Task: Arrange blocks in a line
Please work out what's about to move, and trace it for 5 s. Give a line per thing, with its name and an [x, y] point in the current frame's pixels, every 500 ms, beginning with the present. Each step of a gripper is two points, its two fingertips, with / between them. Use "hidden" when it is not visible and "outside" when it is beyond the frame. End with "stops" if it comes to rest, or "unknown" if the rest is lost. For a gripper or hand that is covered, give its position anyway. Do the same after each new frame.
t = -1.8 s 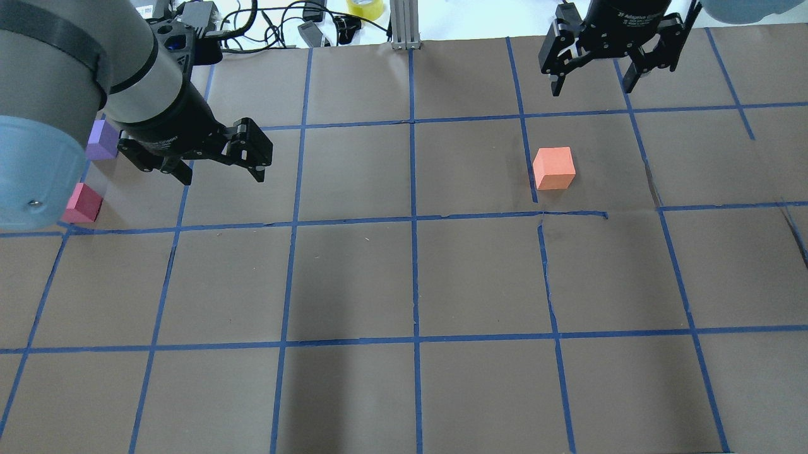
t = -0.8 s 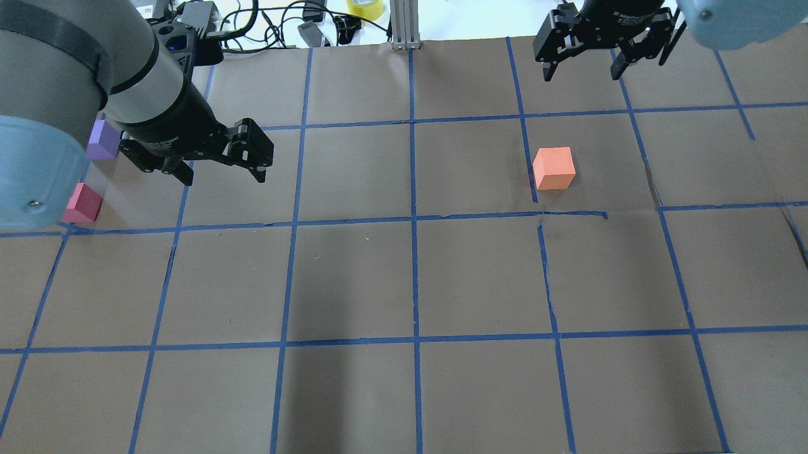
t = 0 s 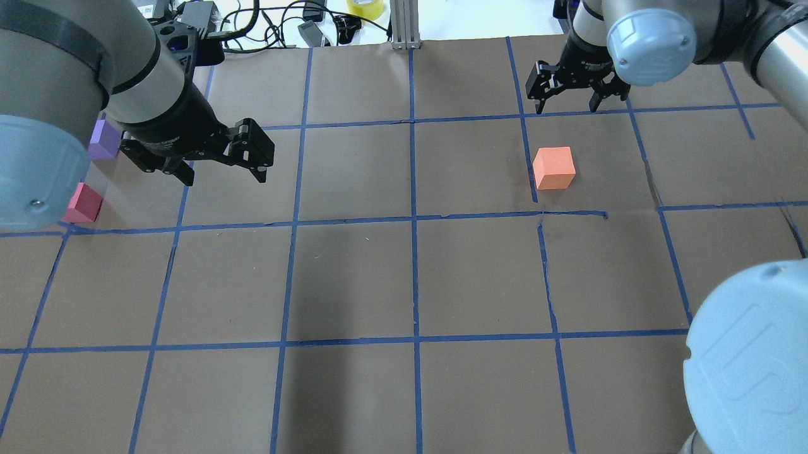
orange block: [553, 168] [553, 168] [552, 167] [541, 158] [461, 167] [397, 180] [396, 187] stops
robot's left gripper: [196, 181]/[262, 177] [196, 181]/[262, 177] [195, 180]/[261, 176] [196, 180]/[262, 176] [197, 180]/[263, 176] [198, 179]/[263, 176] [195, 177]/[261, 174] [194, 167]/[259, 163] [209, 158]/[270, 158] [255, 163]/[306, 160] [336, 175]/[382, 170]
robot's right gripper: [543, 111]/[592, 109] [537, 156]/[581, 156] [539, 167]/[575, 168] [529, 157]/[556, 159] [444, 146]/[471, 152] [388, 176]/[414, 182] [390, 186]/[416, 189] [385, 184]/[415, 188] [402, 152]/[446, 155] [520, 100]/[576, 101] [574, 120]/[645, 120]

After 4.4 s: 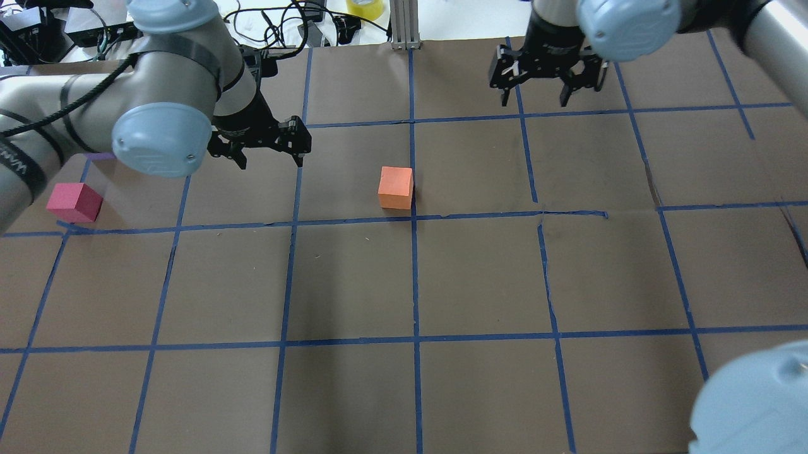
orange block: [396, 188] [396, 188] [396, 188] [393, 188] [389, 188] [370, 180] [308, 150] [226, 141] [130, 145] [105, 148] [83, 150]
robot's left gripper: [248, 165]/[299, 162] [330, 172]/[376, 168] [361, 184]/[406, 182] [366, 191]/[409, 190] [367, 196]/[408, 196] [375, 195]/[400, 195] [319, 159]/[344, 159] [214, 145]/[239, 146] [120, 153]/[146, 156] [65, 145]/[91, 149] [61, 150]/[86, 153]
robot's right gripper: [508, 103]/[562, 104] [572, 120]/[643, 120] [583, 113]/[655, 111] [586, 91]/[659, 88] [586, 84]/[659, 81] [597, 86]/[671, 81] [592, 85]/[666, 81] [571, 88]/[641, 87] [563, 90]/[632, 88] [564, 93]/[632, 90] [572, 96]/[641, 92]

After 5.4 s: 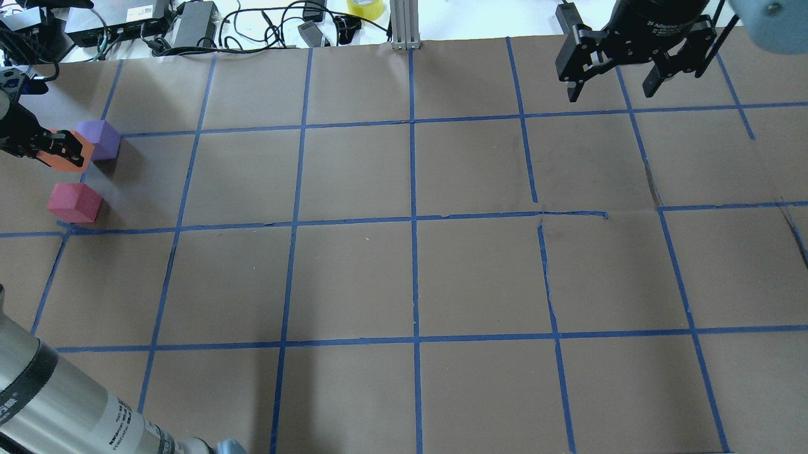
orange block: [66, 153] [68, 153] [72, 153] [78, 157] [83, 163] stops
robot's left gripper: [55, 162]/[80, 162] [57, 162]/[81, 161] [62, 165]/[86, 163] [68, 170]/[91, 168] [76, 177]/[98, 175] [77, 180]/[99, 178] [76, 180]/[98, 178] [60, 169]/[98, 170] [34, 143]/[80, 143] [65, 124]/[123, 107] [208, 109]/[273, 102]

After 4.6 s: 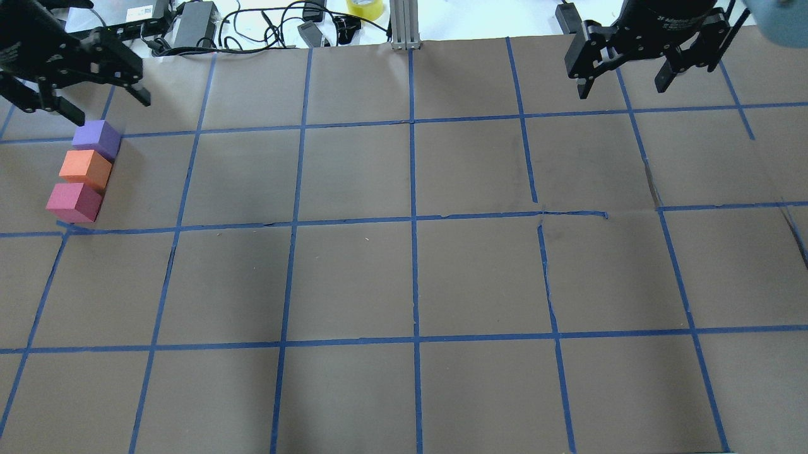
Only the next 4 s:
robot's left gripper: [87, 121]/[148, 103] [220, 108]/[285, 104] [215, 105]/[282, 103] [182, 99]/[249, 92] [173, 87]/[243, 82] [168, 120]/[238, 113] [174, 113]/[241, 106] [181, 108]/[246, 102] [181, 109]/[247, 103]

